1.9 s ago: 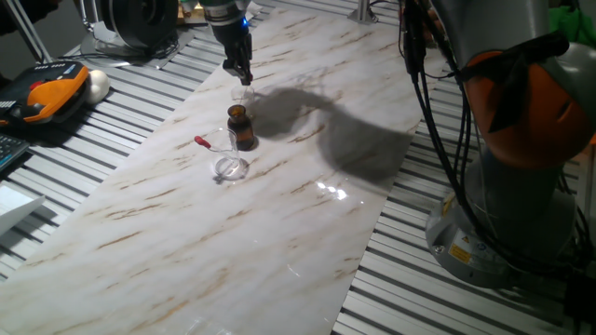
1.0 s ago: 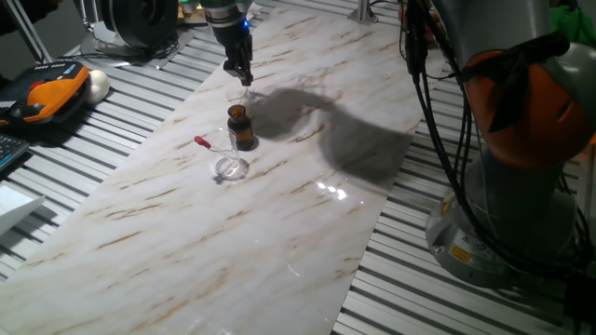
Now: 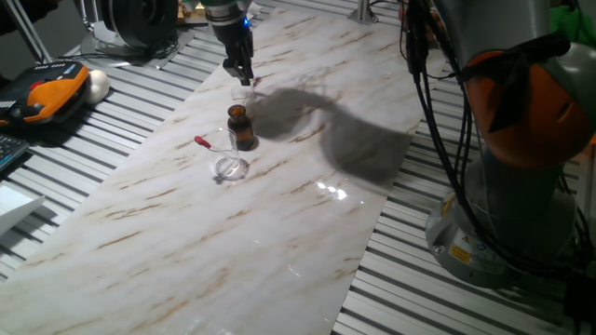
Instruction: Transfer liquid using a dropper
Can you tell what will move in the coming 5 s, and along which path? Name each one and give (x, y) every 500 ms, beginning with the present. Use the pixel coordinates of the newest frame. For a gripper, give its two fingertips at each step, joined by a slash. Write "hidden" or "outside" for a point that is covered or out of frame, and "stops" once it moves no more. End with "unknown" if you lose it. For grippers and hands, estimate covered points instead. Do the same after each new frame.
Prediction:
gripper: (246, 82)/(248, 77) (246, 82)/(249, 74) (251, 76)/(254, 68) (251, 75)/(254, 67) (250, 75)/(254, 66) (251, 75)/(253, 66) (256, 76)/(258, 68) (257, 76)/(259, 68) (260, 76)/(262, 68) (260, 78)/(262, 71) (259, 81)/(261, 74)

